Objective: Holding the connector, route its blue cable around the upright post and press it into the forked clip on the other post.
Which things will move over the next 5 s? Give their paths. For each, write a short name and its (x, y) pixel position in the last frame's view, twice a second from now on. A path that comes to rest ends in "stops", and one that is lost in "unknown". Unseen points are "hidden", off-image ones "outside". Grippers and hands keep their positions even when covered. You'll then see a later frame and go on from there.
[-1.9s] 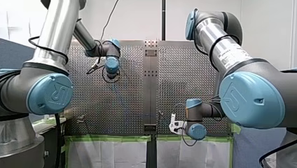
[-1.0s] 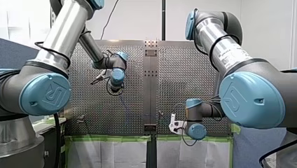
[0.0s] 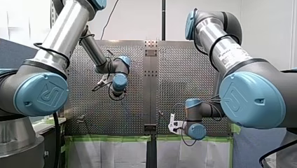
robot's left gripper: (118, 94) (121, 102) (128, 110) (128, 112) (132, 112) (135, 113) (137, 112) (137, 112) (140, 116) (143, 116) (142, 120)
robot's right gripper: (183, 126) (182, 126) (182, 125) (182, 125) (180, 125) (178, 124) (176, 124) (174, 122) (171, 123) stops

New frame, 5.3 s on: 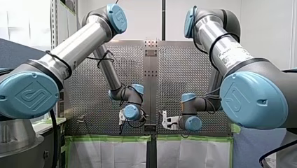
robot's left gripper: (143, 117) (142, 116) (143, 116) (144, 116) (149, 115) (152, 115) (152, 120) stops
robot's right gripper: (172, 121) (171, 121) (171, 121) (175, 120) (177, 119) (178, 117) (180, 118) (182, 118) (182, 115) (183, 114) (185, 115)

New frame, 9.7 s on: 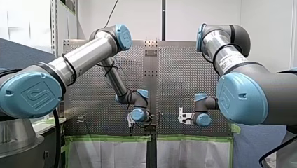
robot's left gripper: (150, 117) (150, 118) (149, 118) (149, 116) (150, 115) (149, 114) (149, 114) (153, 118) (154, 120) (155, 117) (157, 118)
robot's right gripper: (189, 117) (190, 119) (191, 120) (191, 119) (193, 116) stops

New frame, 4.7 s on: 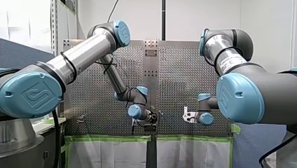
blue cable with connector: (144, 110) (145, 110) (145, 110) (145, 110) (145, 108) (146, 105) (145, 103) (142, 107) (141, 110) stops
robot's left gripper: (156, 119) (158, 116) (161, 116) (161, 116) (161, 114) (161, 105) (158, 95) (154, 87) (146, 83) (141, 77) (136, 76)
robot's right gripper: (194, 116) (194, 116) (194, 116) (194, 116) (194, 117) (194, 117) (193, 118) (192, 119) (193, 121) (192, 122) (190, 122)

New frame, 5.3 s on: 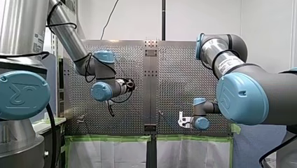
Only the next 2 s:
robot's left gripper: (133, 85) (127, 99) stops
robot's right gripper: (189, 121) (188, 118) (187, 108) (183, 97) (182, 87)

